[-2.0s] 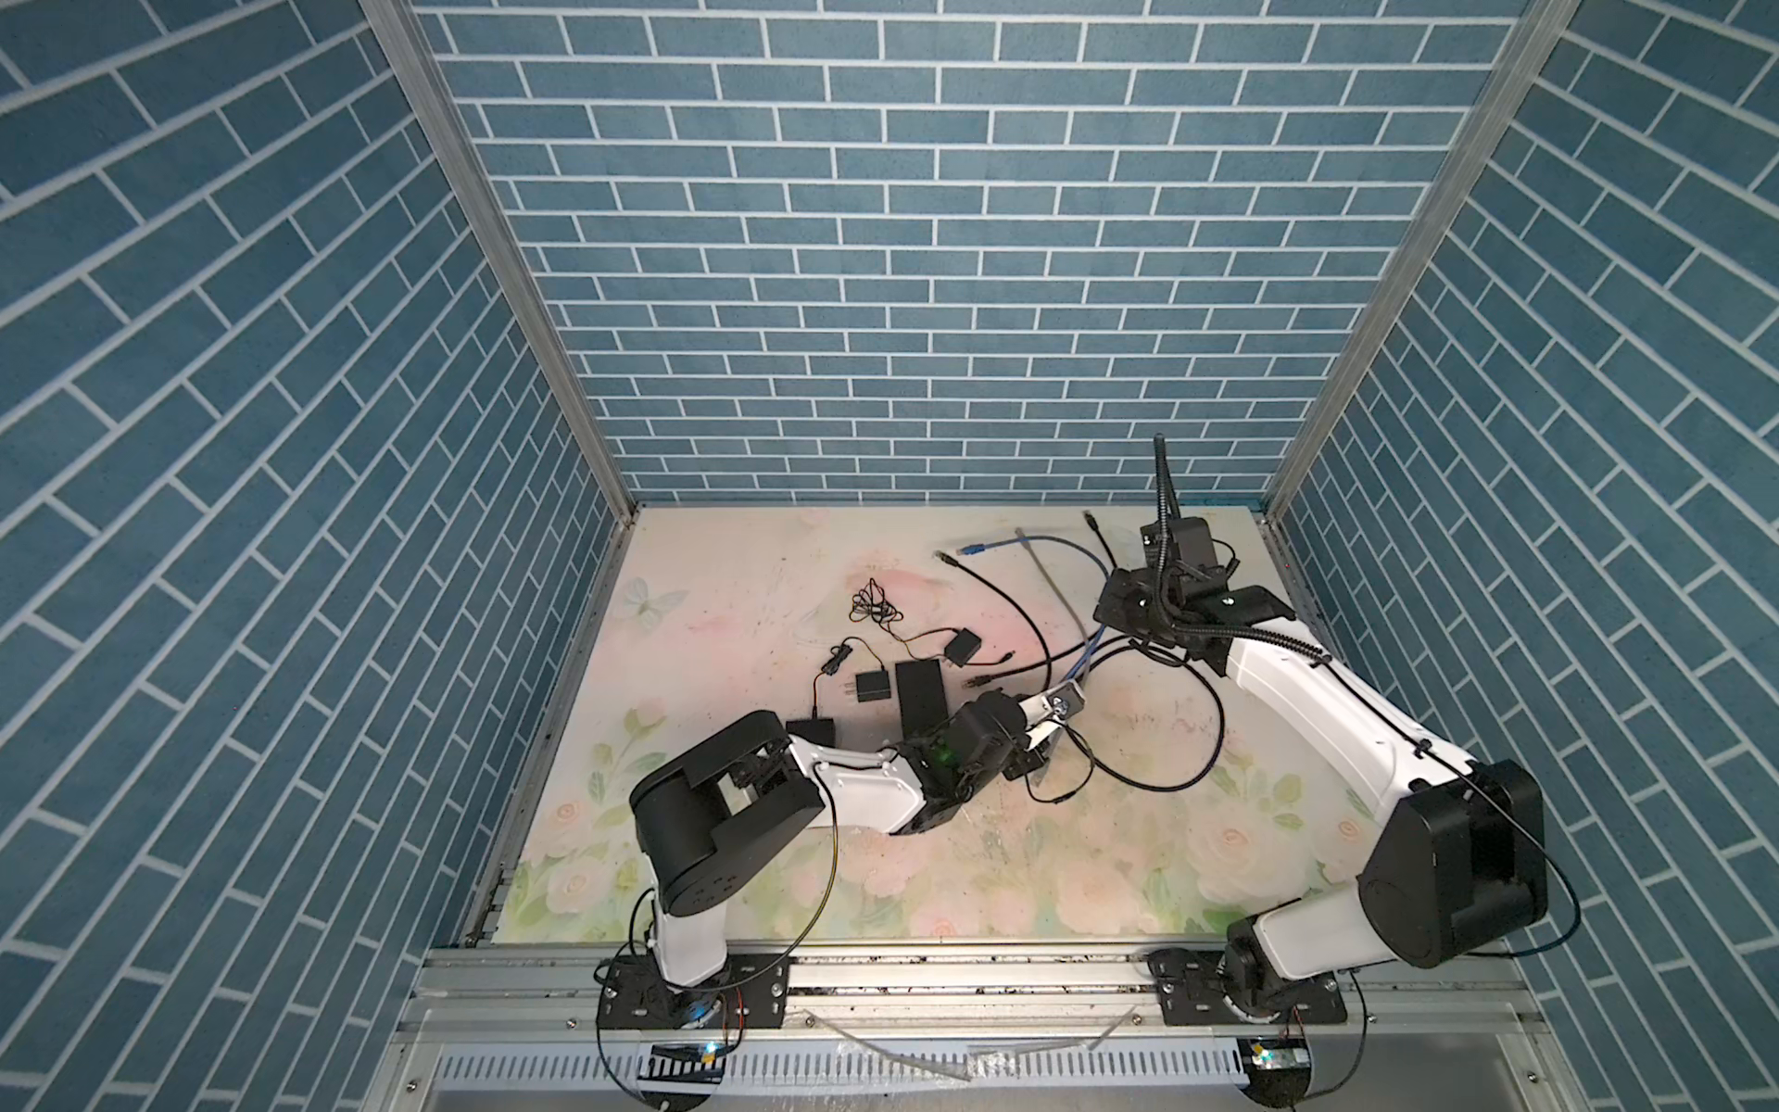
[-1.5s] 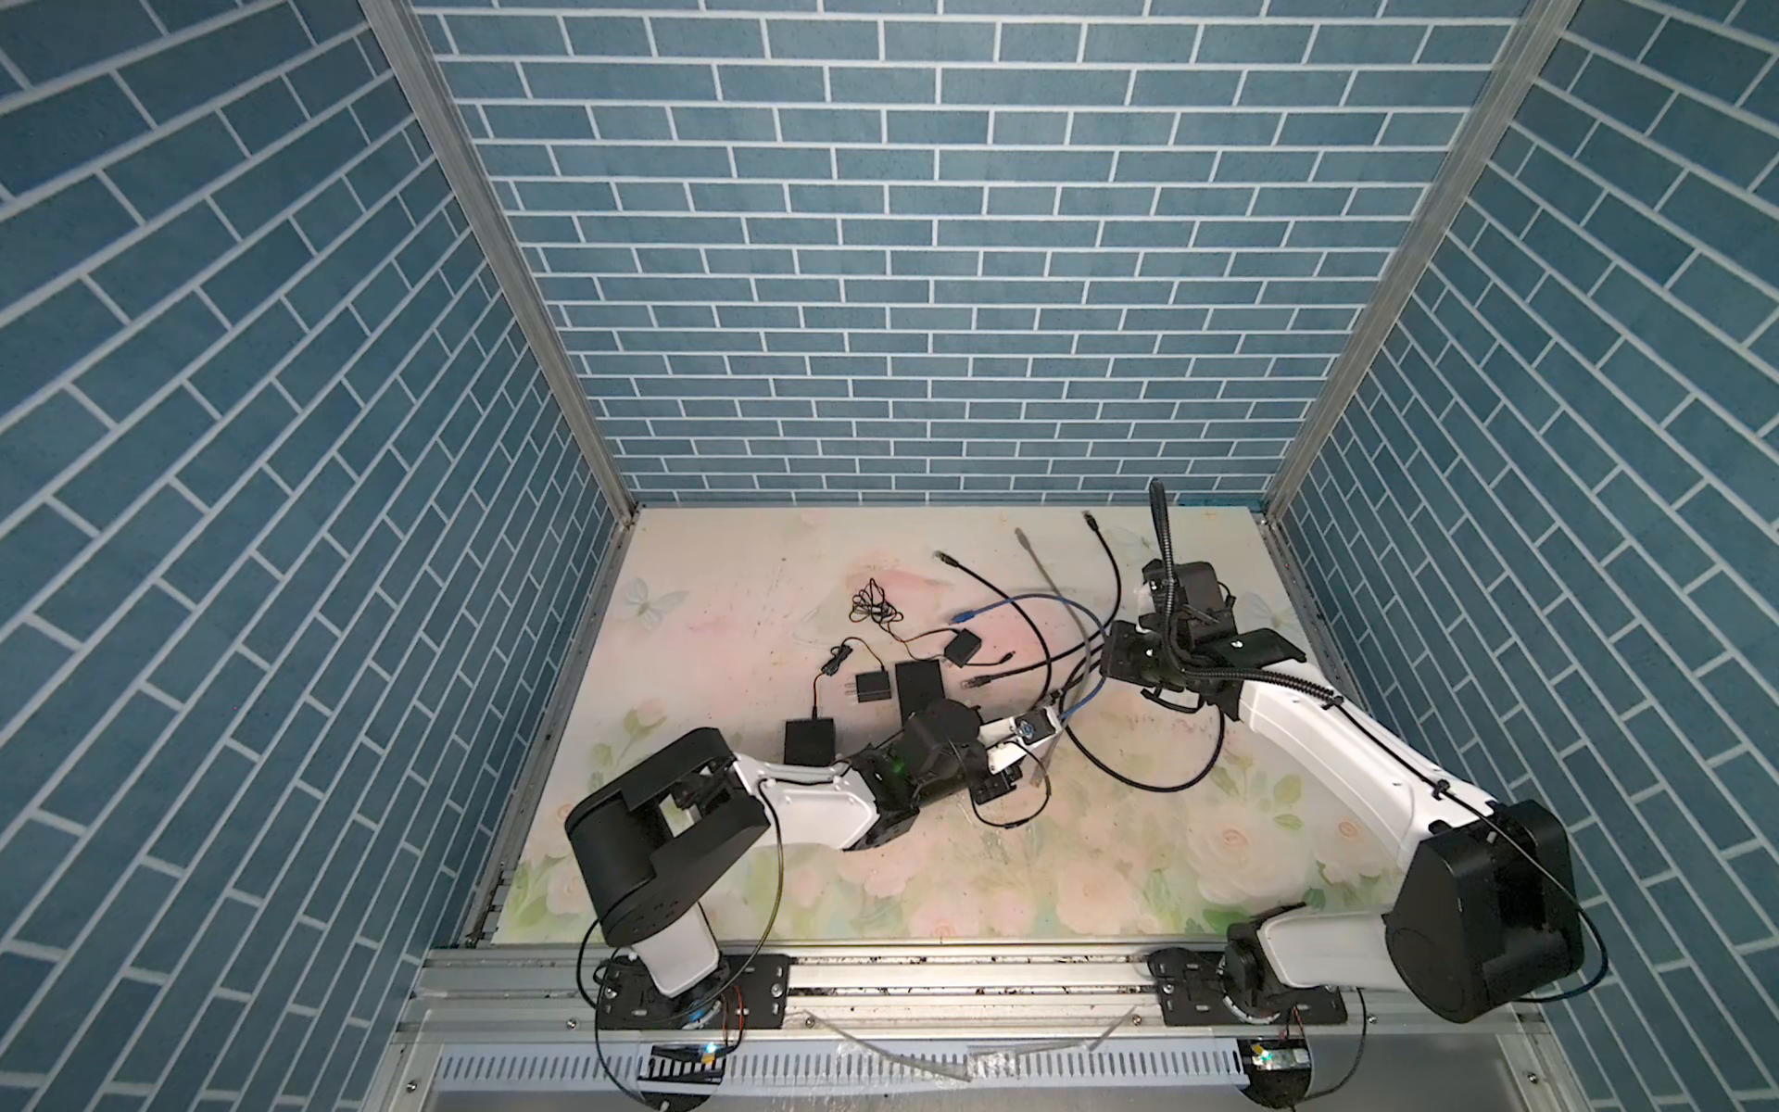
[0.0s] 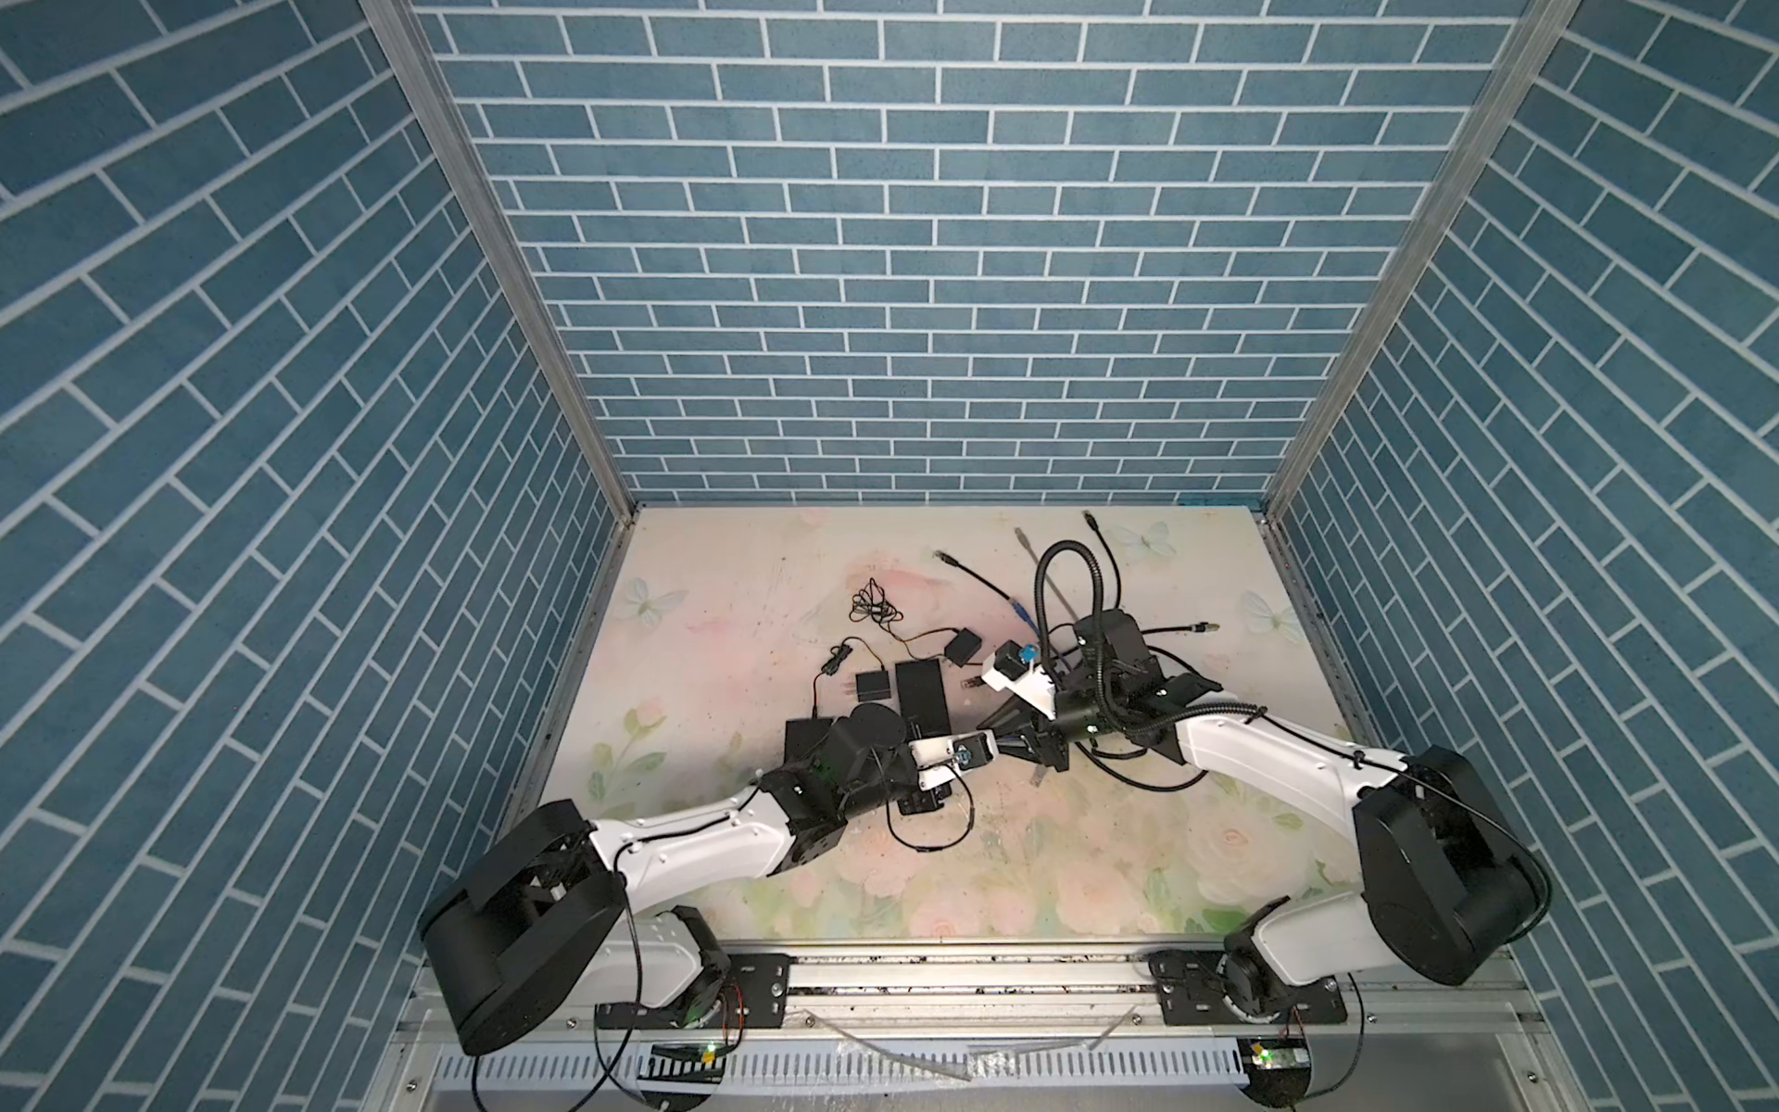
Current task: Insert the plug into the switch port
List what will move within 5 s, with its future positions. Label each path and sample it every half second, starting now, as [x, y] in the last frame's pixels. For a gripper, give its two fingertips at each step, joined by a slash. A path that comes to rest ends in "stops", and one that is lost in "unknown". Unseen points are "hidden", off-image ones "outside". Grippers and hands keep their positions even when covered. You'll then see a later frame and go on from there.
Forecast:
robot's left gripper: [966, 740]/[969, 751] [961, 732]/[964, 742] [955, 720]/[961, 735] [926, 703]/[950, 754] [908, 684]/[949, 749] [903, 696]/[934, 756] [923, 696]/[944, 740] [926, 691]/[940, 736] [944, 692]/[953, 726] [949, 697]/[953, 712] [952, 710]/[953, 719]

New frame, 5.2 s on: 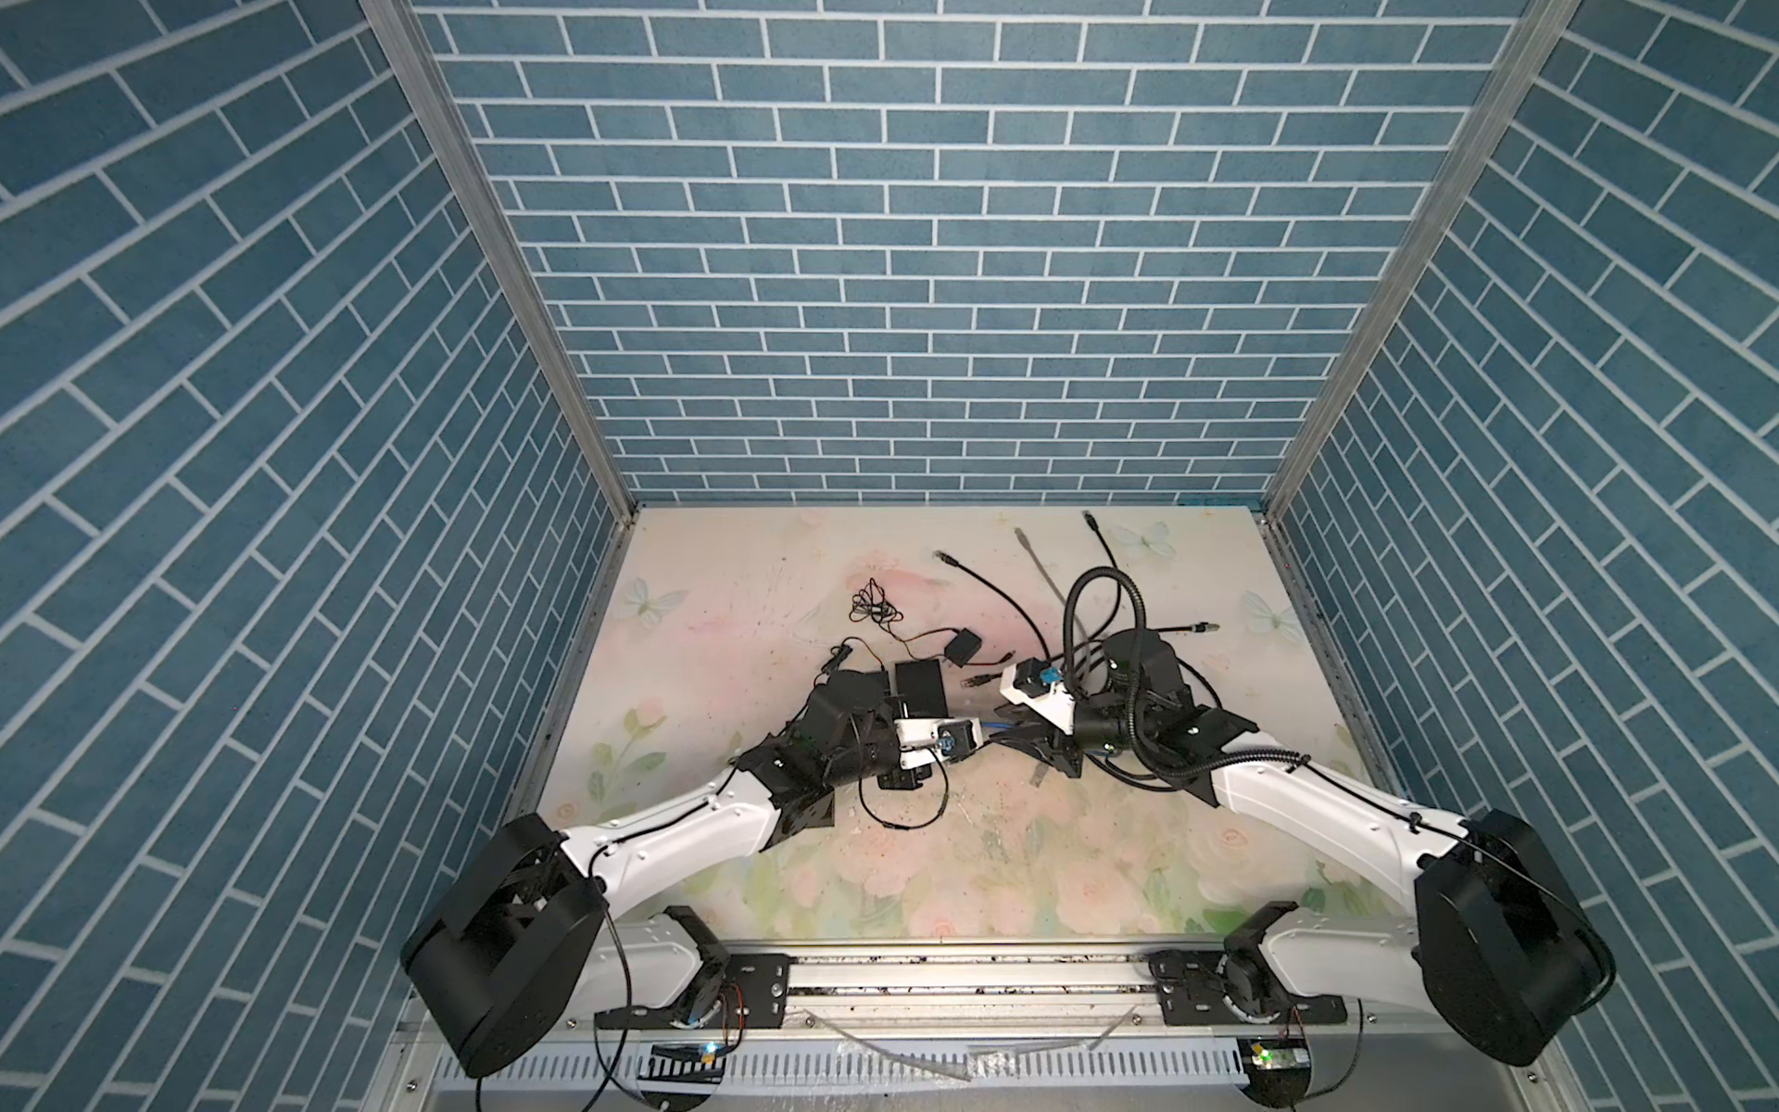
blue ethernet cable: [1081, 706] [1078, 706] [1077, 706] [1071, 708] [1061, 716] [1046, 724] [1028, 731] [1010, 738] stops
robot's left gripper: [951, 721]/[953, 730] [949, 741]/[950, 750] [948, 736]/[950, 745] [945, 736]/[947, 748] [872, 669]/[915, 709] [797, 711]/[868, 721] [767, 747]/[836, 737] [770, 744]/[832, 727] [785, 735]/[842, 720] stops
robot's right gripper: [992, 736]/[997, 715] [981, 751]/[981, 722] [969, 754]/[968, 734] [964, 744]/[963, 738] [950, 754]/[951, 748] [929, 769]/[929, 763] [889, 750]/[889, 744] [868, 760]/[868, 755] [855, 757]/[855, 752] [864, 756]/[865, 751] [866, 774]/[867, 768]

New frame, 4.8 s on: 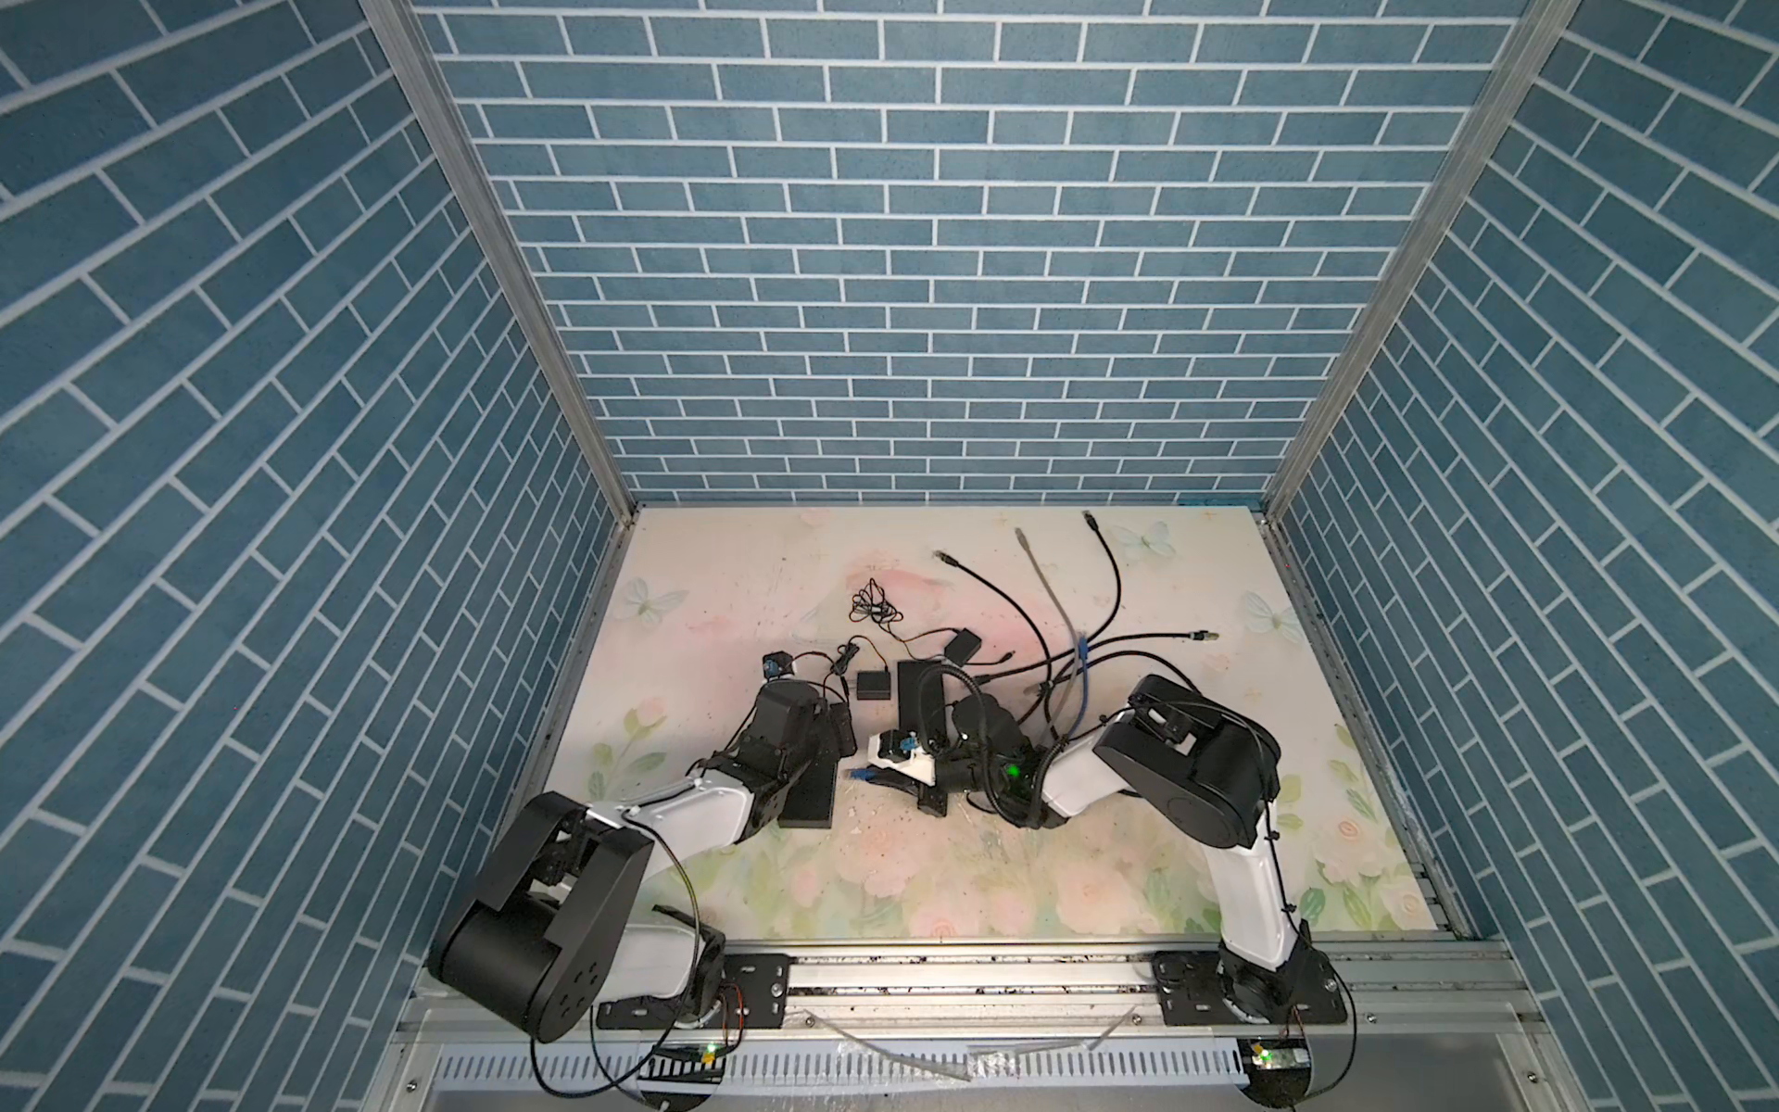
robot's left gripper: [791, 725]/[847, 714] [799, 729]/[855, 720] [799, 729]/[853, 718] [800, 730]/[850, 717] [795, 731]/[844, 717] [793, 729]/[842, 715] [785, 733]/[845, 719] [772, 710]/[836, 695] [763, 686]/[829, 674] [769, 684]/[836, 677] [808, 697]/[875, 703]
robot's right gripper: [869, 778]/[869, 772] [865, 764]/[867, 758] [861, 761]/[862, 756] [855, 762]/[856, 757] [848, 762]/[849, 756] [844, 761]/[845, 756] [842, 768]/[844, 762] [853, 764]/[858, 744] [862, 712]/[870, 693] [993, 651]/[1010, 645] [1058, 675]/[1077, 670]

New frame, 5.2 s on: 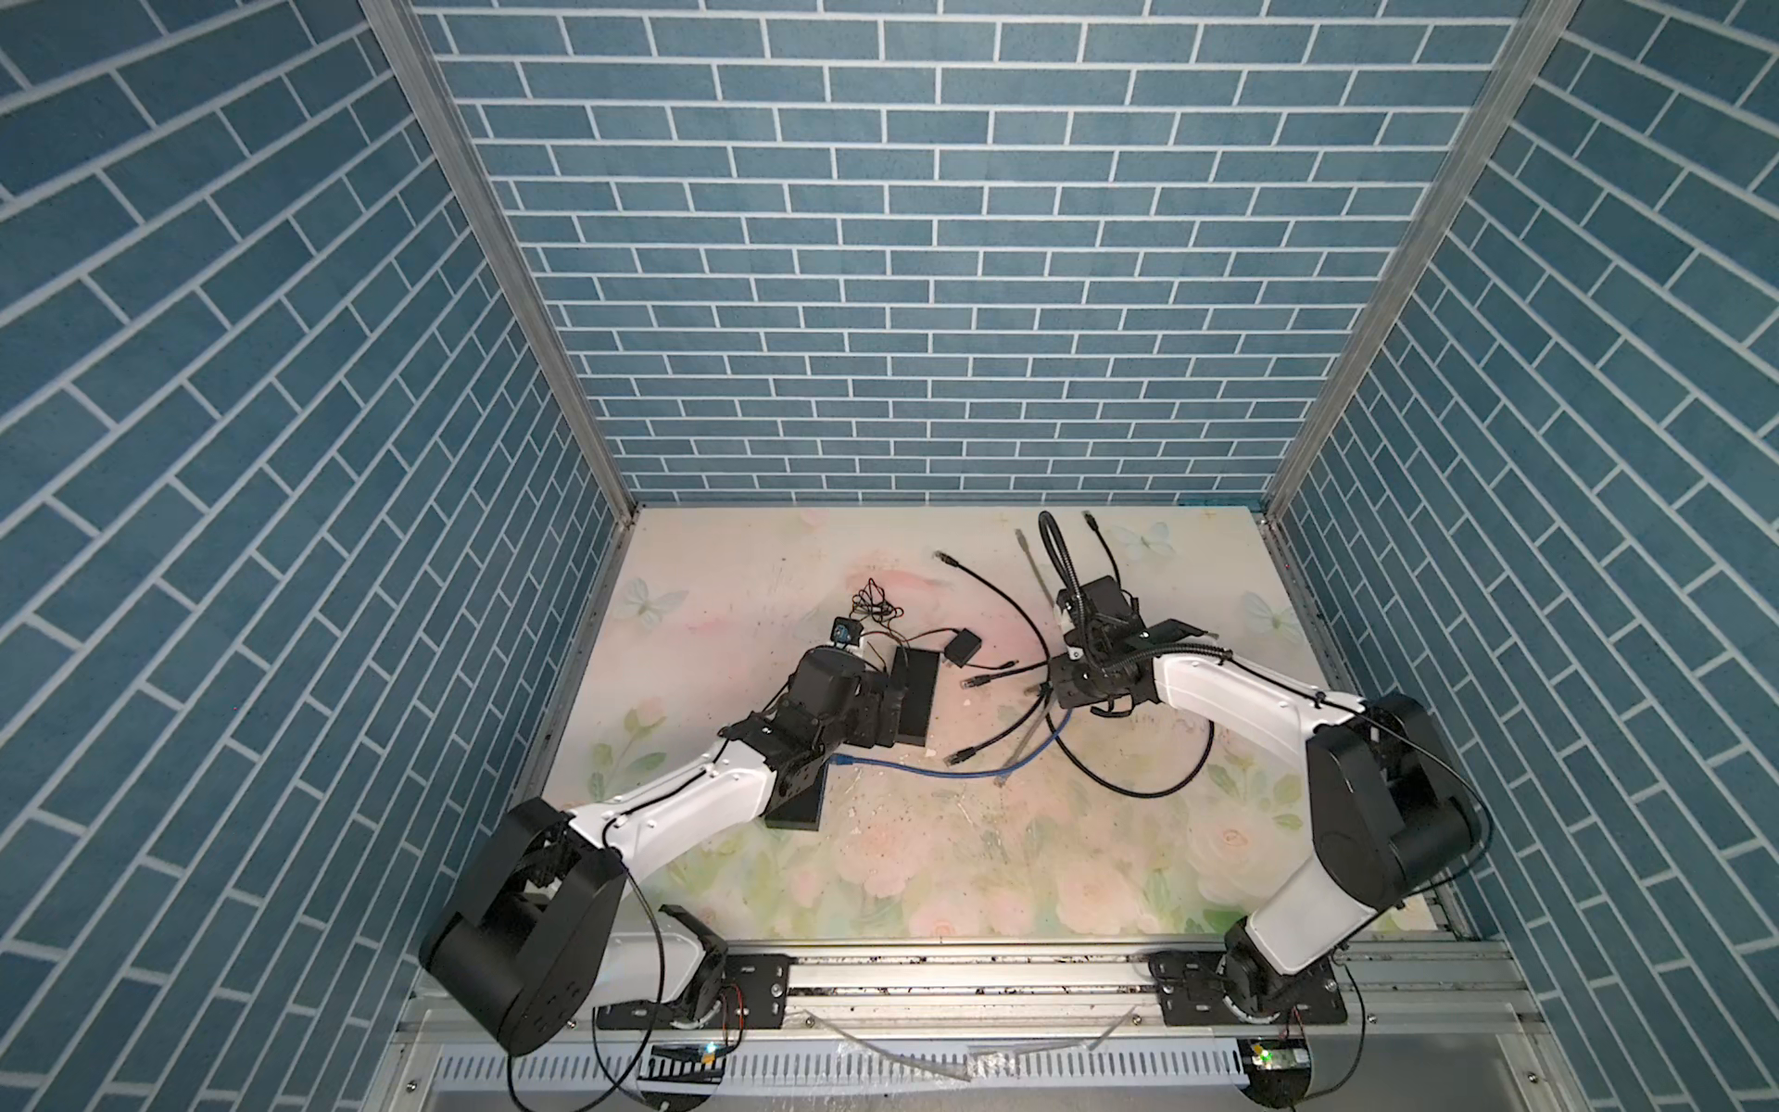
grey ethernet cable: [1056, 651] [1052, 651] [1045, 647] [1032, 629] [1039, 608] [1059, 594] [1072, 590] [1081, 594] [1094, 603] [1101, 638] [1104, 687]
robot's left gripper: [829, 684]/[895, 698] [861, 660]/[926, 684] [880, 662]/[943, 692] [895, 660]/[955, 696] [907, 667]/[966, 705] [972, 675]/[1009, 713] [1015, 668]/[1051, 708] [1023, 682]/[1051, 714] [1031, 693]/[1041, 706] [1013, 711]/[1018, 720] [977, 749]/[980, 759]
robot's right gripper: [1062, 685]/[1080, 681] [1053, 690]/[1066, 689] [1049, 690]/[1057, 689] [1044, 668]/[1045, 668] [1048, 637]/[1049, 637] [1064, 610]/[1065, 611] [1074, 611]/[1076, 612] [1087, 615]/[1088, 615] [1098, 611]/[1099, 612] [1098, 643]/[1113, 648] [1064, 693]/[1080, 685]

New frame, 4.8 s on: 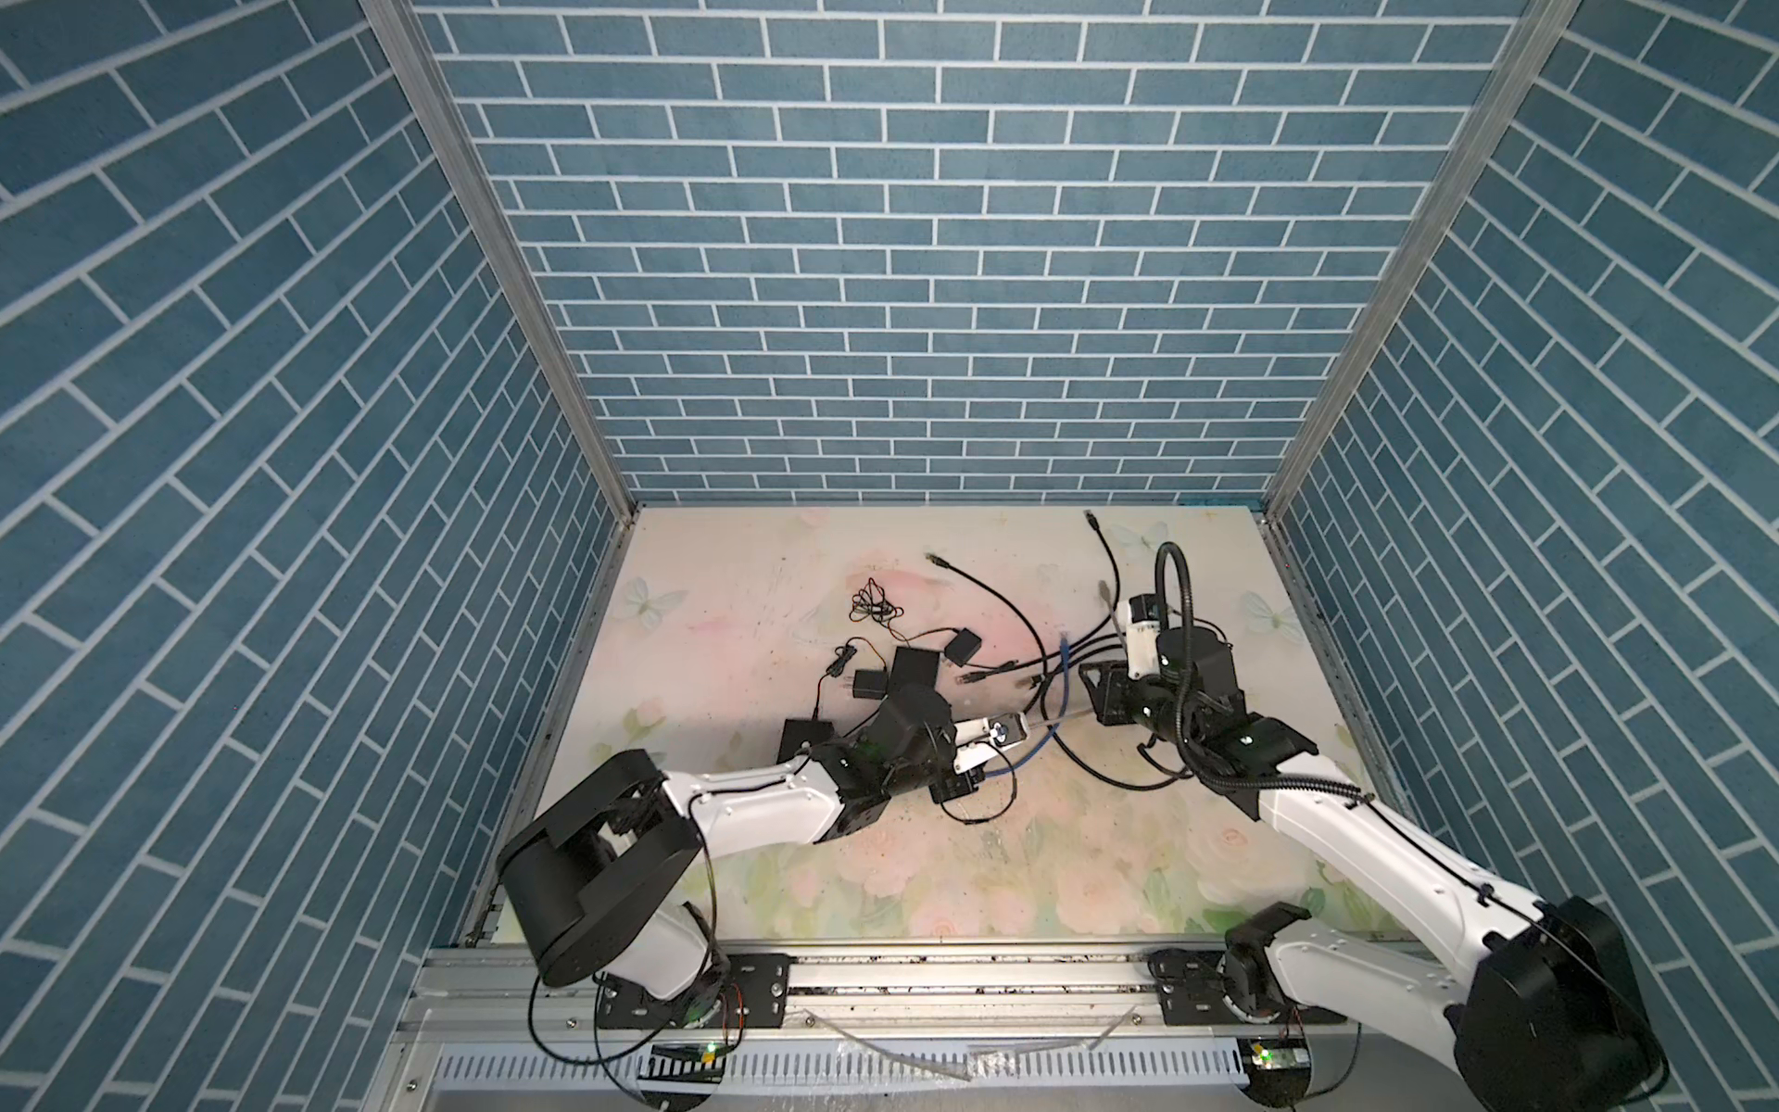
grey ethernet cable: [1106, 678] [1101, 700] [1094, 714] [1083, 714] [1073, 714] [1067, 714] stops
robot's left gripper: [992, 734]/[995, 744] [964, 764]/[966, 774] [961, 763]/[963, 773] [958, 764]/[960, 775] [957, 765]/[960, 775] [954, 759]/[957, 769] [950, 758]/[954, 768] [948, 755]/[952, 764] [945, 757]/[949, 767] [940, 762]/[945, 771] [935, 770]/[938, 780]
robot's right gripper: [1083, 668]/[1102, 668] [1033, 715]/[1044, 694] [1002, 763]/[1003, 736] [991, 777]/[990, 749] [973, 773]/[972, 749] [959, 762]/[958, 742] [954, 761]/[953, 741] [951, 757]/[950, 737] [948, 759]/[947, 740] [944, 765]/[943, 743] [953, 788]/[949, 762]

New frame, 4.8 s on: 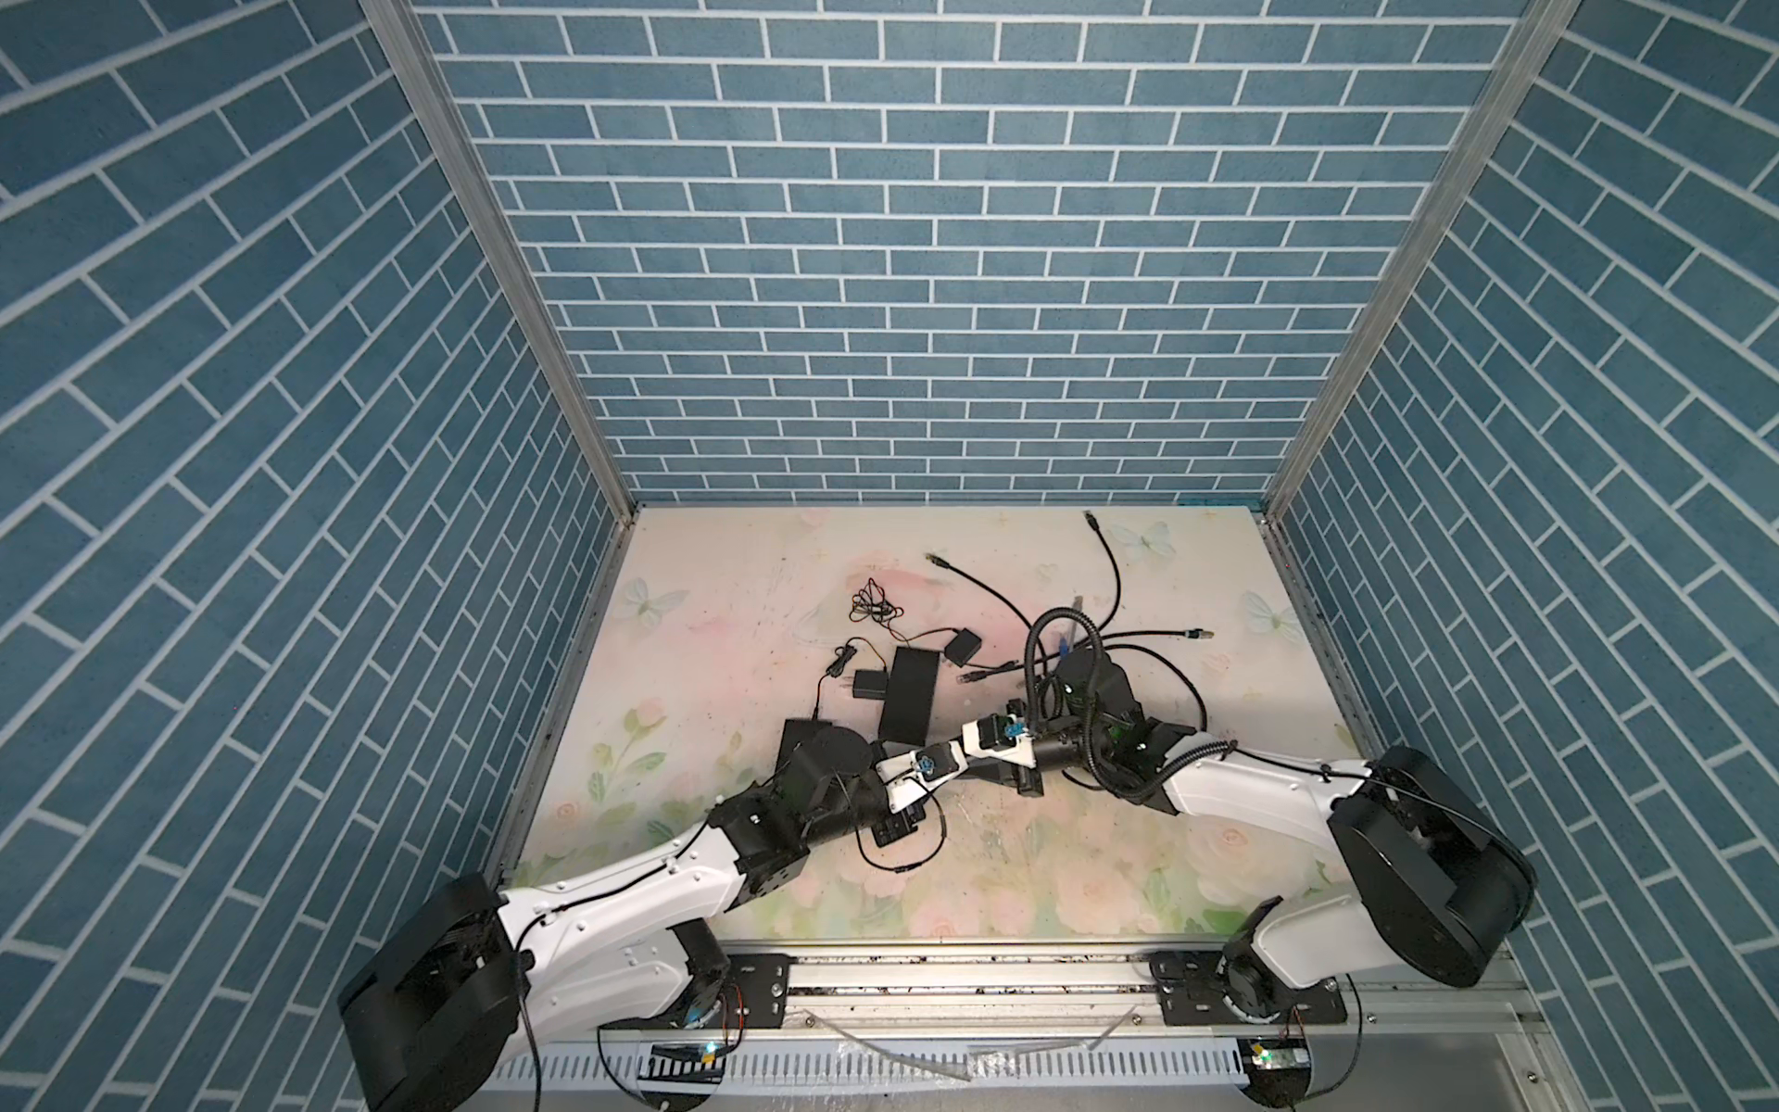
grey ethernet cable: [1056, 720] [1055, 724] [1054, 728] [1052, 730] [1048, 731] [1030, 746] [1007, 765] [998, 770] stops
robot's left gripper: [942, 766]/[946, 776] [932, 772]/[935, 782] [932, 770]/[936, 780] [931, 769]/[934, 779] [900, 728]/[934, 788] [810, 715]/[880, 743] [749, 750]/[817, 738] [749, 778]/[811, 760] [757, 781]/[816, 761] stops
robot's right gripper: [949, 773]/[947, 748] [954, 793]/[950, 767] [947, 786]/[943, 765] [941, 772]/[940, 764] [938, 769]/[938, 762] [912, 777]/[912, 771] [881, 802]/[882, 796] [860, 804]/[860, 798] stops

